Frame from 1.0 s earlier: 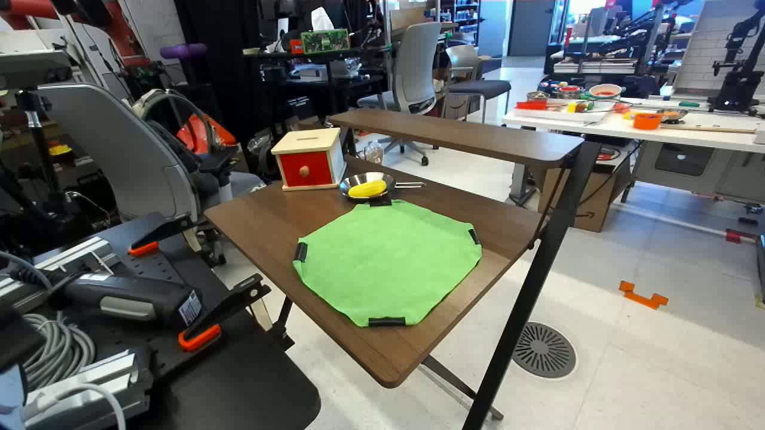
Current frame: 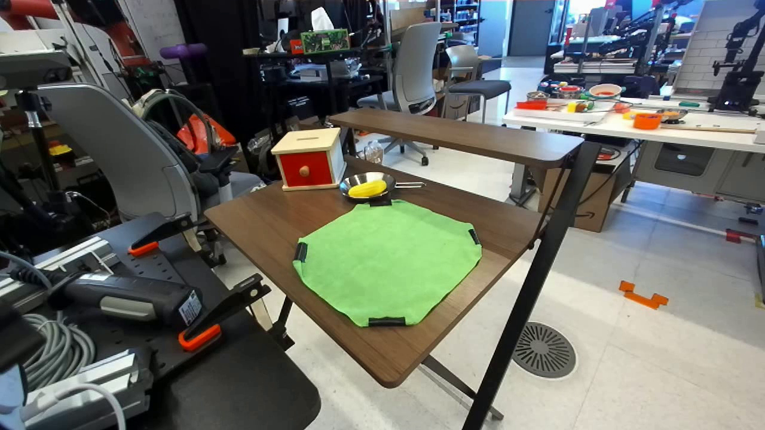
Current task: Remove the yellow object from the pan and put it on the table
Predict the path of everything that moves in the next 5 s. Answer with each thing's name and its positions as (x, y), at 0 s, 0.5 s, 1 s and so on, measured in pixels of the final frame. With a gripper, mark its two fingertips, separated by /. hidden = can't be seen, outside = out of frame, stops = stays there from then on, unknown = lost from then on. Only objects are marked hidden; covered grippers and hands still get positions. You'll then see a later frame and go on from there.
gripper: (115, 21)/(87, 14) (204, 20)/(176, 13) (304, 53)/(275, 44) (337, 97)/(312, 85) (346, 132)/(324, 118) (354, 157)/(336, 142) (362, 172)/(346, 157) (366, 184)/(351, 168) (370, 190)/(356, 175) (370, 191)/(358, 179) (368, 190)/(363, 185)

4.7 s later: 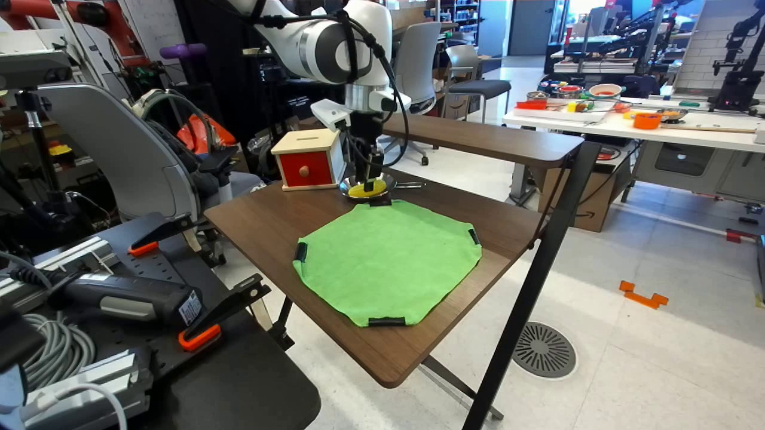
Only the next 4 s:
yellow toy corn: (367, 189) (368, 186) (368, 183) (354, 171) (318, 176) (291, 192) (292, 204) (295, 214) (301, 217)
gripper: (369, 191)/(360, 182) (369, 190)/(365, 186) (370, 186)/(365, 182) (356, 171)/(351, 168) (321, 176)/(316, 173) (292, 193)/(287, 190) (290, 204)/(285, 201) (293, 211)/(282, 205) (299, 201)/(281, 191)

